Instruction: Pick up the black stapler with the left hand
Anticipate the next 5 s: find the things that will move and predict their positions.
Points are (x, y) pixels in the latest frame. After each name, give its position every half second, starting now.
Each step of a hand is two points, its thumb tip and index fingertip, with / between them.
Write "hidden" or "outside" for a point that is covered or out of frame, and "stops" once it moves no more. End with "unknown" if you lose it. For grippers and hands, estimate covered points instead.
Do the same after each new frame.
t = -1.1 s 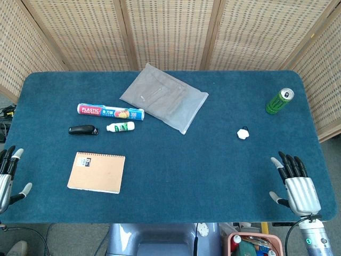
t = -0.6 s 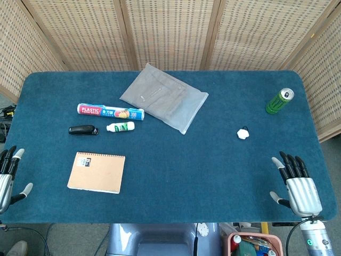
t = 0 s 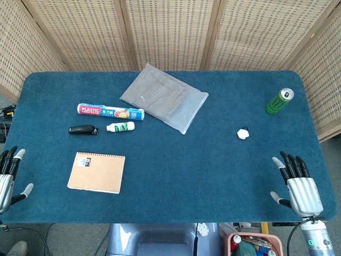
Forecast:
black stapler: (84, 130) (84, 130) (84, 130) (84, 130) (84, 130) (84, 130) (87, 131) (91, 135) (88, 159) (89, 172) (91, 171)
left robot hand: (32, 185)/(25, 150) (34, 180)/(27, 145) (45, 154)/(44, 125) (61, 139)/(63, 115) (75, 138)/(79, 117) (83, 139)/(87, 121) (90, 137)/(93, 126) (92, 141)/(97, 131) (88, 166)/(96, 153) (87, 178)/(97, 166) (88, 180)/(100, 164)
right robot hand: (271, 193)/(273, 158) (272, 192)/(275, 157) (275, 190)/(278, 155) (278, 187)/(283, 153) (281, 186)/(286, 152) (283, 185)/(289, 150) (283, 184)/(291, 150) stops

